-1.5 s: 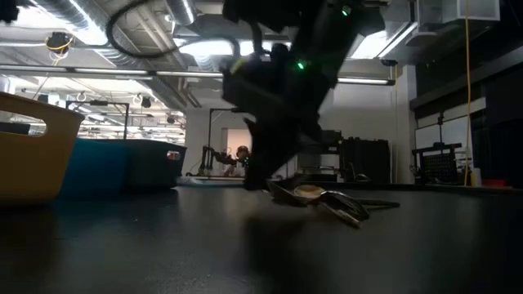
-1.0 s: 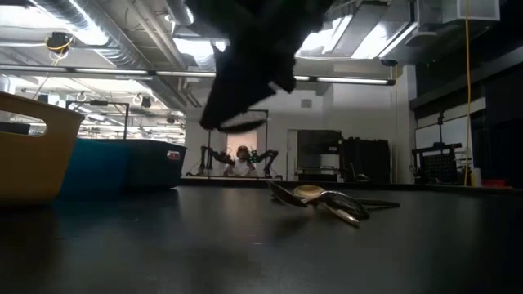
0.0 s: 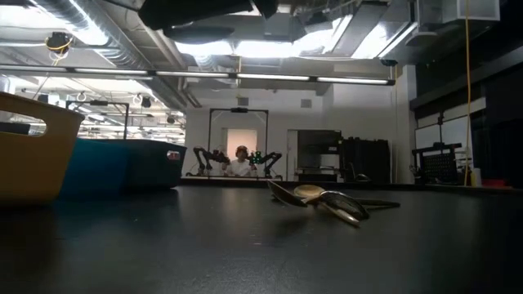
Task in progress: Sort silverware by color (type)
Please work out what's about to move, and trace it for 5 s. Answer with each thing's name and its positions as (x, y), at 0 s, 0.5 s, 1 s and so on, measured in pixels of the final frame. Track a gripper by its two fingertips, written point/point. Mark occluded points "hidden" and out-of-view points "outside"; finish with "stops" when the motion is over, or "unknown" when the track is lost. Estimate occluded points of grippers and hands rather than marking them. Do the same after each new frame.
silver spoon with blue handle: (170, 26) (173, 28) (175, 31) (165, 16) (166, 4) hidden hidden hidden hidden hidden hidden
right gripper: (141, 18)/(150, 27) (144, 21)/(152, 30) (146, 23)/(155, 34) (137, 8)/(146, 16) (131, 0)/(141, 0) outside outside outside outside outside outside

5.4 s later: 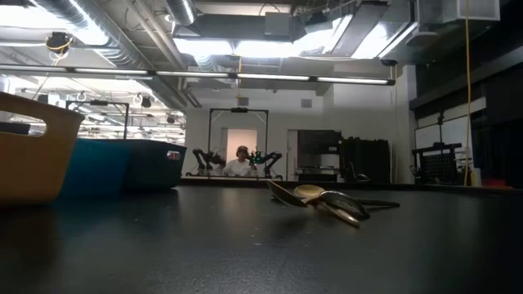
right gripper: outside outside outside outside outside outside outside outside (236, 46)/(247, 57) (346, 102)/(354, 108) (366, 105)/(373, 111)

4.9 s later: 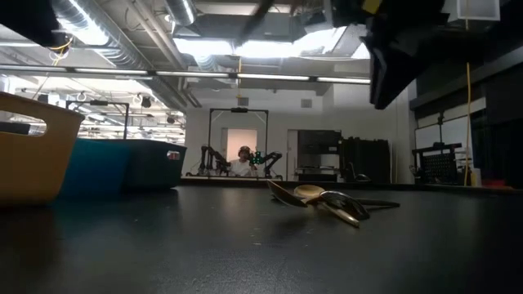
silver spoon with blue handle: (330, 203) (330, 203) (330, 203) (330, 203) (325, 202) (322, 202) (320, 202) (314, 201) (299, 192) (279, 156) (241, 93)
left gripper: (51, 46)/(59, 29) (91, 59)/(101, 46) (95, 60)/(105, 46) (100, 61)/(109, 47) (101, 61)/(110, 47) (101, 61)/(110, 47) (101, 61)/(110, 47) (101, 61)/(110, 47) (101, 61)/(110, 47) (105, 54)/(114, 40) outside
right gripper: (372, 103)/(380, 109) (341, 113)/(346, 118) (318, 142)/(324, 148) (296, 171)/(302, 177) (291, 191)/(297, 198) (288, 199)/(296, 206) (287, 200)/(294, 206) (284, 198)/(290, 202) (269, 186)/(275, 190) (239, 148)/(244, 155) (199, 73)/(206, 83)

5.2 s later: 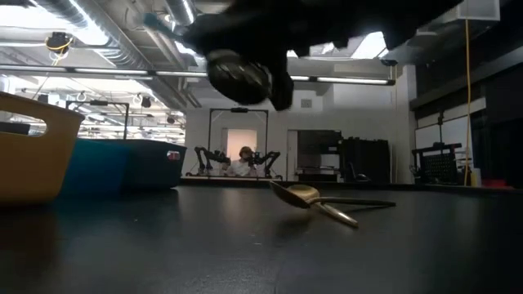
silver spoon with blue handle: (221, 64) (162, 131) (114, 187) (113, 192) (113, 192) (113, 192) (113, 192) (113, 192) (113, 192) (114, 183) (109, 122)
yellow plastic basket: (34, 149) (34, 149) (34, 149) (34, 149) (34, 149) (34, 149) (34, 149) (34, 149) (31, 150) (24, 151) (24, 151)
left gripper: outside outside (140, 82)/(151, 70) (157, 115)/(170, 109) (163, 143)/(175, 138) (151, 171)/(162, 167) (144, 186)/(155, 181) (139, 193)/(151, 189) (136, 198)/(148, 195) (138, 189)/(147, 188) (134, 126)/(142, 124)
right gripper: (181, 37)/(190, 47) (182, 39)/(188, 51) (188, 42)/(193, 55) (227, 35)/(234, 48) (301, 9)/(313, 21) (336, 13)/(342, 21) stops

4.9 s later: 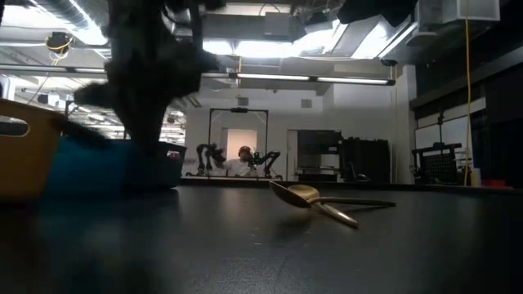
silver spoon with blue handle: (113, 142) (92, 42) hidden hidden hidden hidden hidden hidden hidden hidden hidden
yellow plastic basket: (24, 151) (24, 151) (24, 151) (24, 151) (24, 151) (25, 151) (32, 152) stops
left gripper: (145, 154)/(152, 152) (91, 15)/(100, 13) outside outside outside outside outside outside outside outside outside

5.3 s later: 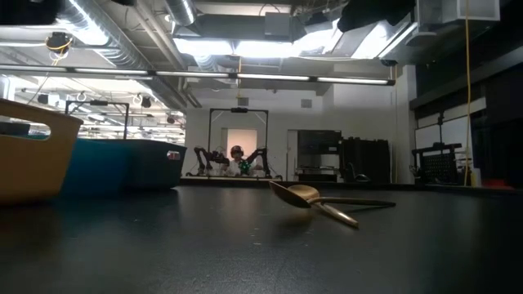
gold spoon: (324, 199) (324, 199) (324, 199) (324, 199) (322, 199) (319, 199) (308, 184) (281, 133) (244, 48) stops
gold spoon: (319, 204) (319, 204) (319, 204) (319, 204) (314, 204) (304, 202) (296, 201) stops
left gripper: (129, 5)/(144, 0) (197, 44)/(207, 30) (202, 50)/(212, 38) (202, 51)/(212, 39) (201, 52)/(212, 40) (201, 52)/(212, 40) (205, 46)/(215, 33) (212, 34)/(221, 20) (215, 33)/(226, 18) (243, 39)/(252, 23) (244, 56)/(253, 40)
right gripper: (337, 24)/(344, 31) (348, 70)/(353, 74) (354, 141)/(362, 147) (354, 169)/(366, 175) (351, 197)/(364, 201) (348, 205)/(357, 208) (339, 189)/(347, 192) (316, 136)/(324, 140) (278, 60)/(286, 65) stops

